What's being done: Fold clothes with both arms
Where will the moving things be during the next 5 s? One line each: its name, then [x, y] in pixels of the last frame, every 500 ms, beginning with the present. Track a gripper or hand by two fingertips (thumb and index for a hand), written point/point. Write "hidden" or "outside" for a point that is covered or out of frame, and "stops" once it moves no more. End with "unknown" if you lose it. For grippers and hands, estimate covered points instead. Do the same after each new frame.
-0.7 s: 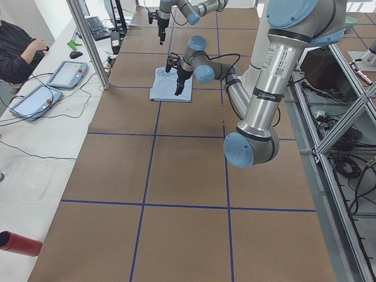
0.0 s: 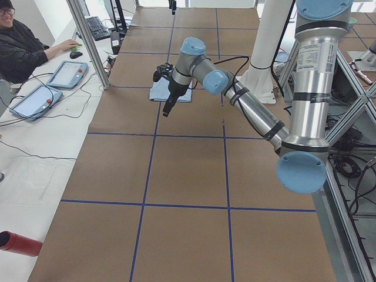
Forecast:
green plastic clamp: [75, 46] hidden hidden hidden hidden [49, 46] [44, 44] [36, 43] [33, 41] [30, 40] [28, 41]
human hand on the right: [74, 42]/[79, 44] [68, 43]/[72, 45] [62, 43]/[66, 46] [58, 43]/[62, 46] [54, 43]/[59, 45] [51, 43]/[55, 45] [45, 43]/[51, 47] [39, 43]/[46, 49] [37, 44]/[43, 48] [34, 44]/[40, 48] [33, 45]/[39, 48]
human hand on the left: outside outside outside outside outside outside outside [41, 42]/[48, 44] [33, 39]/[40, 41] [26, 36]/[33, 37] [22, 36]/[29, 37]
robot's left gripper: [165, 116]/[172, 104] [157, 173]/[167, 156] [173, 210]/[178, 188] [176, 211]/[181, 189] [179, 213]/[184, 191] [180, 207]/[185, 186] stops
robot's right gripper: [173, 17]/[171, 11] [188, 11]/[186, 6] [195, 9]/[194, 4] stops

